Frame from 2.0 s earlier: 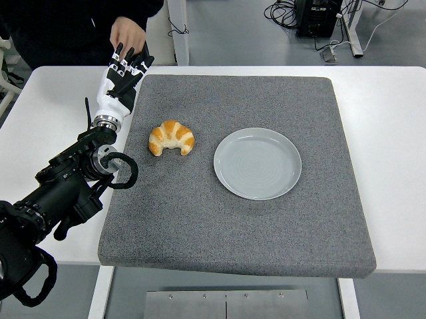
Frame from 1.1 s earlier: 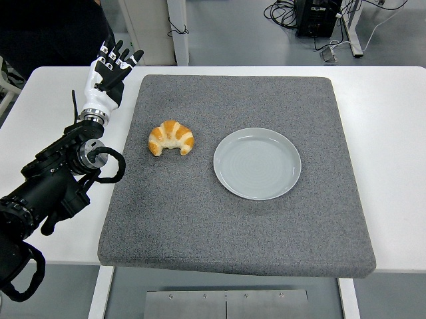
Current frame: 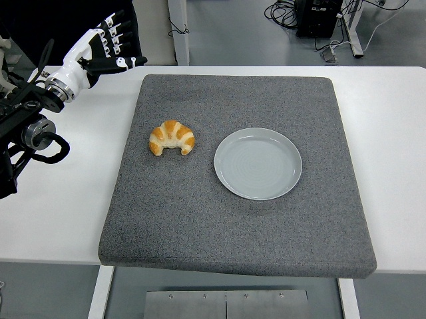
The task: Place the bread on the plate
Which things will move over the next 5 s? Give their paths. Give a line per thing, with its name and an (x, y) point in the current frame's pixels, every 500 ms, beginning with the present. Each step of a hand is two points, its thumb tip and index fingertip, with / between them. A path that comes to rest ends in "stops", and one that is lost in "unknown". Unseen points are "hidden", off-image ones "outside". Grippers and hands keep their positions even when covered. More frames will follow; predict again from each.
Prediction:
croissant: (172, 137) (172, 137) (172, 137) (172, 137) (172, 137) (172, 137) (172, 137) (172, 138) (172, 138) (173, 134) (177, 102)
black and white robot hand: (146, 60)/(130, 44) (162, 105)/(155, 63) (164, 128)/(176, 73) (164, 148)/(181, 96) (168, 154)/(183, 103) (171, 156)/(185, 106) (172, 155)/(184, 108) (178, 148)/(186, 123) (179, 147)/(186, 125) (180, 142)/(186, 122) (184, 110)/(190, 90)

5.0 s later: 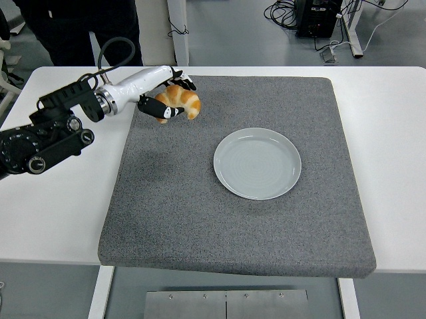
croissant: (177, 102) (188, 52) (225, 58) (268, 81) (292, 101) (284, 119) (271, 141) (263, 149) (259, 159) (258, 163) (263, 163)
black and white robot hand: (184, 110)/(190, 90) (195, 61)/(202, 37) (231, 67)/(240, 43) (276, 92)/(287, 68) (299, 111)/(314, 88) (290, 128)/(304, 107) (277, 150)/(290, 130) (269, 158)/(282, 139) (264, 168)/(275, 149) (264, 172)/(276, 149) (270, 174)/(289, 133)

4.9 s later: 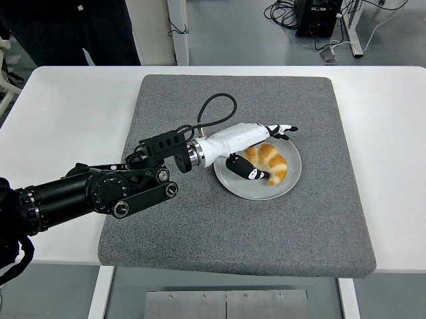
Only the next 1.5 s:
black and white robot hand: (270, 175)/(289, 138) (271, 168)/(289, 112) (268, 101)/(255, 59) (217, 84)/(195, 57)

